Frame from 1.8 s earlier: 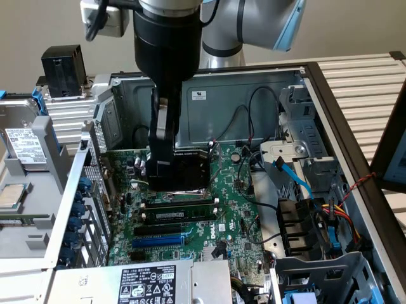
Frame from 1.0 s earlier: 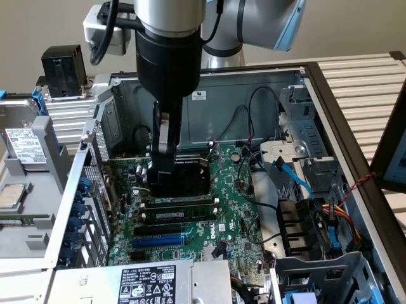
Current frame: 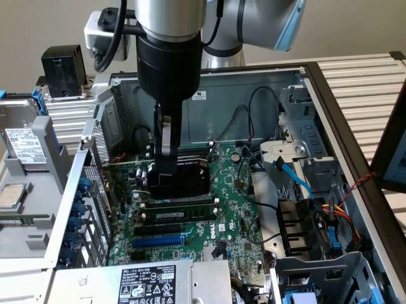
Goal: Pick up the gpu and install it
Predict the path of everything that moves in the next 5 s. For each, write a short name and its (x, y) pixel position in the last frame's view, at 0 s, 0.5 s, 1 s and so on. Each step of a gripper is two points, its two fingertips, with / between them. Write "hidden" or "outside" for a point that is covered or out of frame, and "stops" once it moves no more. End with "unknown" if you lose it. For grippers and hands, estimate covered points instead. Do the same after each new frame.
graphics card with black cooler: (160, 181) (159, 181) (157, 182) (156, 187) (155, 193) (155, 197) (155, 202) (153, 206) (152, 209) (151, 211) (150, 212)
black two-finger gripper: (164, 186)/(164, 177) (163, 186)/(164, 177) (162, 188)/(162, 179) (160, 193)/(161, 185) (160, 199)/(161, 190) (161, 204)/(162, 195) (160, 210)/(161, 201) (159, 215)/(160, 206) (158, 217)/(158, 208) (157, 219)/(158, 210) (156, 221)/(157, 212)

